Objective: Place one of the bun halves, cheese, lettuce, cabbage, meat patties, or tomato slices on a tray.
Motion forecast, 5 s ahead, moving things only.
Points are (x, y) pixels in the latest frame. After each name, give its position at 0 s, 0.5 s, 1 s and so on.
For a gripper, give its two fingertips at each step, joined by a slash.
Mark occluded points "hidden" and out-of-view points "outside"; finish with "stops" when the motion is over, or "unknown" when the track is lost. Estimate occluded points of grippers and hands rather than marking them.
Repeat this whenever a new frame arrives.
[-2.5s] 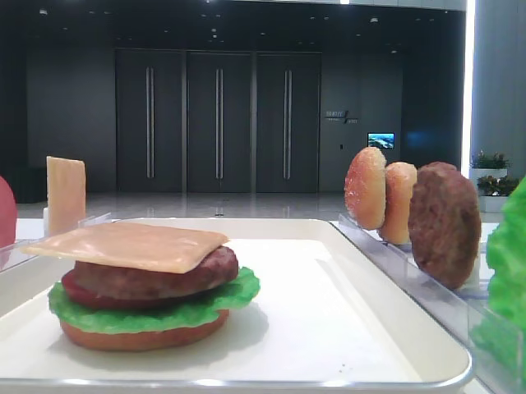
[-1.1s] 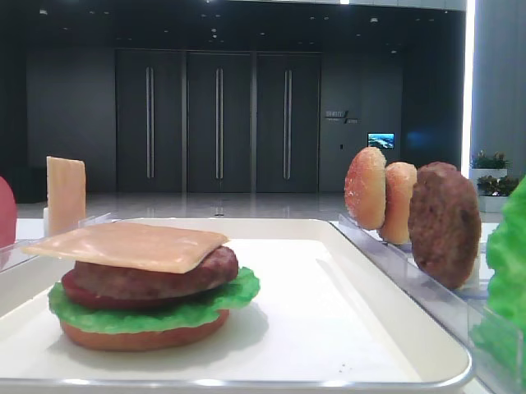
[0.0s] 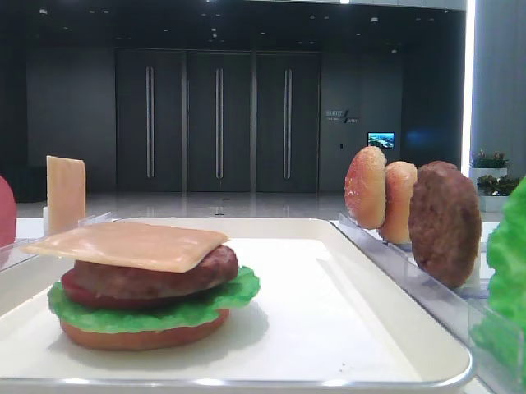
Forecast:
black gripper: outside outside (376, 19)/(427, 30) (348, 64)/(402, 72) (346, 108)/(403, 116) (341, 131)/(395, 142) (333, 147)/(386, 159) (336, 154)/(389, 164) (342, 154)/(393, 163) (346, 156)/(392, 164) (351, 159)/(390, 166)

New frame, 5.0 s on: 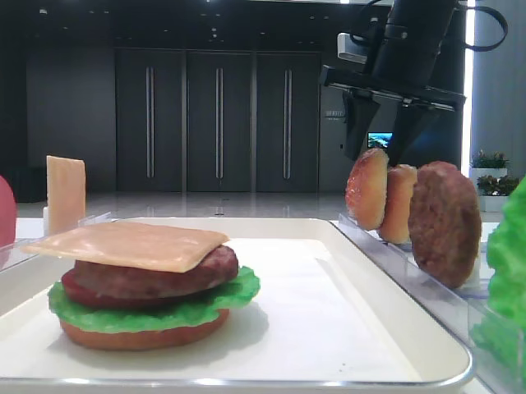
sesame top bun half: (367, 190) (369, 190) (373, 186) (386, 140) (421, 86) (475, 27) hidden hidden hidden (92, 26) (105, 42)
black gripper: (351, 159)/(390, 166) (357, 166)/(386, 163) (361, 162)/(388, 158) (372, 113)/(400, 109) outside outside outside outside outside outside (141, 0)/(154, 40)

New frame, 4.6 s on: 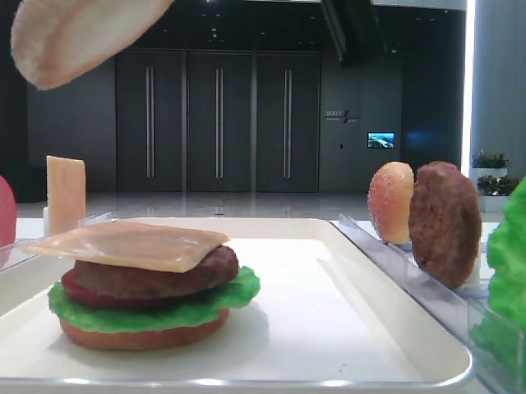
sesame top bun half: (92, 26) (111, 52) (127, 121) (132, 143) (141, 141) (136, 143) (126, 152) (124, 154) (124, 162) (123, 174) (123, 186)
black gripper: outside (142, 3)/(156, 45) (152, 60)/(170, 118) (156, 85)/(171, 140) (164, 84)/(178, 138) (161, 87)/(173, 142) (153, 97)/(164, 151) (150, 100)/(161, 154) (148, 108)/(160, 161) (148, 121)/(159, 174) (146, 131)/(160, 187)

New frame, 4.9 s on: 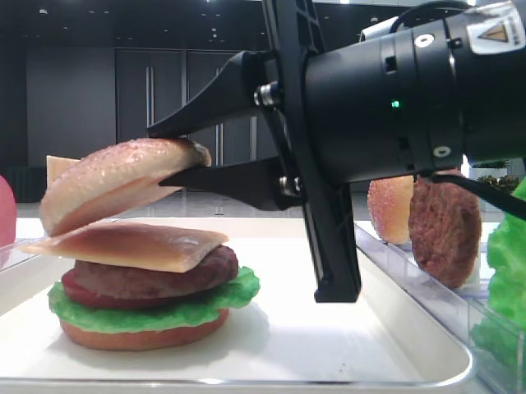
sesame top bun half: (122, 184) (123, 191) (124, 198) (127, 197) (134, 201) (137, 203) (141, 206) (139, 204) (139, 204) (138, 202) (140, 207)
black gripper: (147, 130)/(159, 184) (144, 131)/(163, 198) (140, 132)/(167, 212) (141, 126)/(174, 210) (149, 138)/(185, 216) (148, 146)/(190, 224) (153, 144)/(202, 227) (160, 135)/(210, 217) (162, 133)/(212, 215) (172, 119)/(222, 200) (204, 83)/(251, 152)

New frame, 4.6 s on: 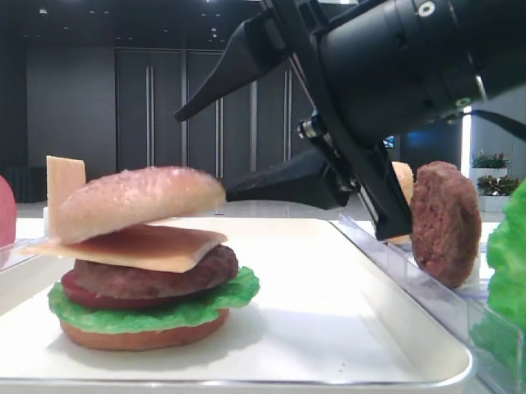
sesame top bun half: (138, 202) (141, 208) (143, 214) (145, 219) stops
black gripper: (175, 116)/(225, 196) (211, 74)/(257, 141) (247, 33)/(289, 85) (305, 3)/(352, 40) outside outside outside outside outside outside outside

